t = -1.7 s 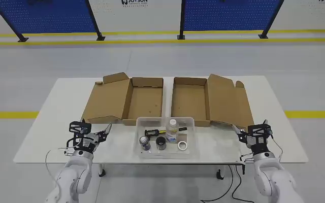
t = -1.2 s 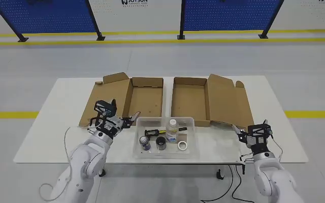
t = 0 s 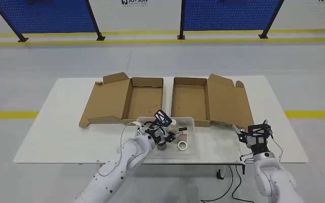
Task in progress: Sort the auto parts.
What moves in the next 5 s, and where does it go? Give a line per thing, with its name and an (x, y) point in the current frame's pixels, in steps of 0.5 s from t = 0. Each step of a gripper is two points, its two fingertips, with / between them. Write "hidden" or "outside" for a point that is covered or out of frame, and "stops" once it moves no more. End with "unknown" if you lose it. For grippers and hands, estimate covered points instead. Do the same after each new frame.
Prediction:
clear plastic water bottle: (172, 131) (171, 130) (171, 129) (173, 127) (173, 128) (166, 118) (155, 108) (144, 103) (136, 99) (135, 102) (135, 106)
robot's left gripper: (163, 114)/(183, 135) (162, 117)/(181, 136) (168, 121)/(178, 131) (170, 120)/(180, 130) (171, 122)/(181, 135) (165, 118)/(175, 131) (145, 89)/(159, 97) (132, 89)/(145, 95) (130, 95)/(143, 100) (130, 98)/(143, 103) (124, 97)/(147, 106)

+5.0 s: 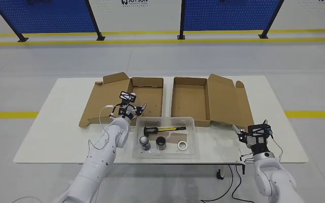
robot's left gripper: (124, 97)/(147, 106) (121, 92)/(147, 103) (139, 112)/(160, 132) (151, 120)/(168, 144) (152, 120)/(170, 144) (152, 124)/(170, 144) (153, 128)/(168, 144) (154, 131)/(166, 143) (155, 133)/(163, 142) (156, 135)/(164, 143) (157, 136)/(163, 143)

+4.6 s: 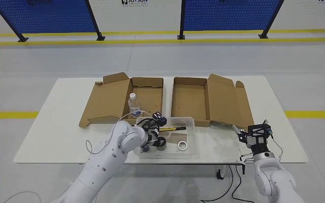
black cylindrical part: (161, 144) (162, 142) (164, 141) (169, 137) (170, 132) (164, 114) (157, 109) (155, 110) (155, 112) stops
robot's left gripper: (156, 136)/(164, 144) (158, 138)/(162, 141) (161, 138)/(162, 138) (166, 134)/(166, 134) (167, 129)/(167, 130) (160, 109)/(160, 110) (154, 106)/(154, 107) (152, 107)/(153, 108) (151, 110)/(152, 110) (151, 110)/(152, 111) (148, 107)/(157, 112)

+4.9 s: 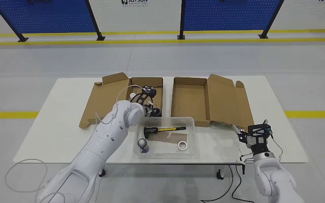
robot's left gripper: (149, 109)/(156, 112) (151, 104)/(162, 111) (155, 119)/(165, 130) (146, 131)/(157, 149) (140, 132)/(151, 151) (141, 133)/(148, 150) (139, 133)/(146, 151) (141, 134)/(145, 148) (142, 134)/(146, 151) stops

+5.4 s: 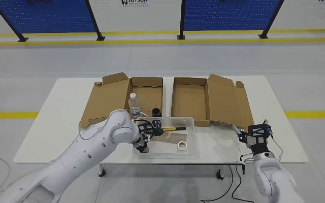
small blue and silver can: (143, 146) (143, 146) (144, 145) (145, 144) (148, 141) (150, 142) (146, 133) (138, 126) (131, 118) (125, 112) (126, 112)
robot's left gripper: (143, 139)/(147, 153) (144, 141)/(147, 152) (145, 140)/(148, 151) (146, 137)/(149, 148) (149, 133)/(152, 145) (150, 134)/(153, 147) (146, 124)/(151, 137) (126, 114)/(134, 125) (123, 110)/(131, 120) (123, 107)/(131, 115) (123, 106)/(131, 114)

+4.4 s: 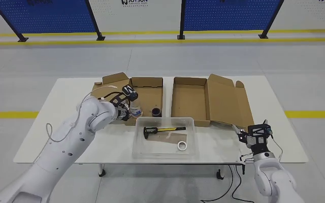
robot's left gripper: (123, 107)/(131, 116) (123, 106)/(131, 114) (124, 107)/(132, 115) (125, 108)/(132, 115) (125, 108)/(133, 115) (126, 107)/(134, 115) (127, 107)/(134, 114) (125, 106)/(136, 115) (121, 98)/(138, 113) (114, 96)/(137, 112) (102, 110)/(130, 122)

